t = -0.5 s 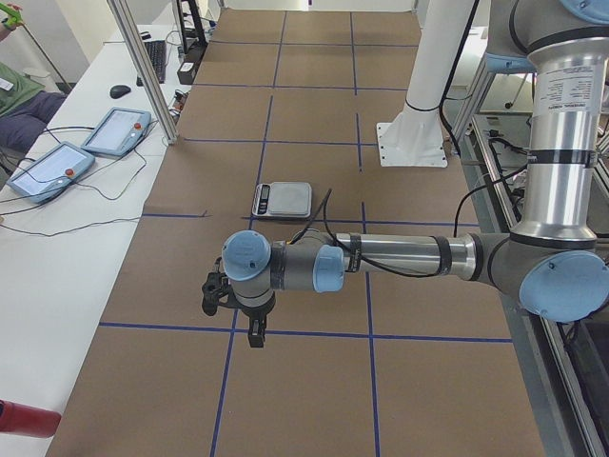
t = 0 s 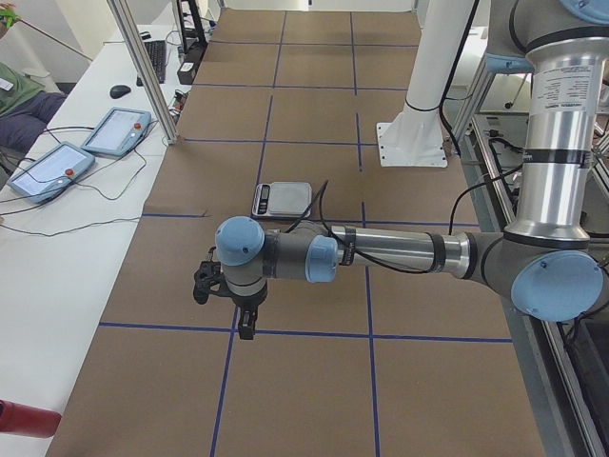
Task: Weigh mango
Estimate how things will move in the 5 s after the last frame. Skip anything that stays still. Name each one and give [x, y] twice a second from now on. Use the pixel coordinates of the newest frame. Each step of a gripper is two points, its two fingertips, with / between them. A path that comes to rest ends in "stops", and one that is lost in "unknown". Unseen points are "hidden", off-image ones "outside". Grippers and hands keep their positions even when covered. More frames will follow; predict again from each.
yellow mango: hidden hidden [297, 250] [297, 250] [297, 250] [298, 249] [309, 240] [296, 216] [284, 193] [279, 188] [280, 190]
black two-finger gripper: [245, 339]/[247, 329] [257, 306]/[259, 296] [268, 272]/[270, 263] [286, 263]/[287, 251] [289, 262]/[289, 250] [293, 261]/[293, 248] [303, 251]/[303, 240] [290, 227]/[289, 216] [277, 203]/[275, 193] [273, 198]/[270, 188] [272, 198]/[269, 188]

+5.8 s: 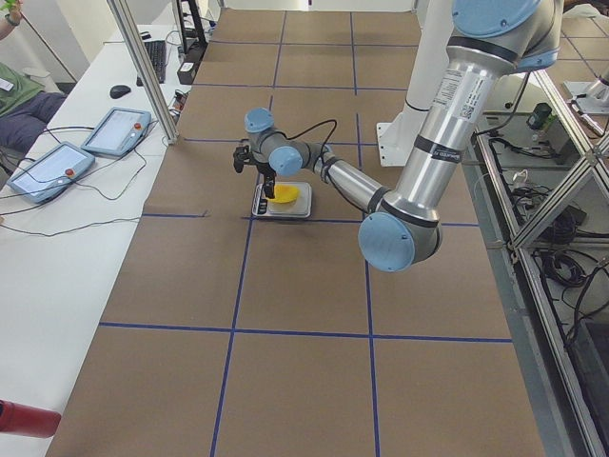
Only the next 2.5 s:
black two-finger gripper: [270, 198]/[267, 188] [249, 249]/[251, 241] [227, 299]/[234, 295] [222, 327]/[230, 323] [228, 336]/[236, 331] [234, 344]/[242, 338]

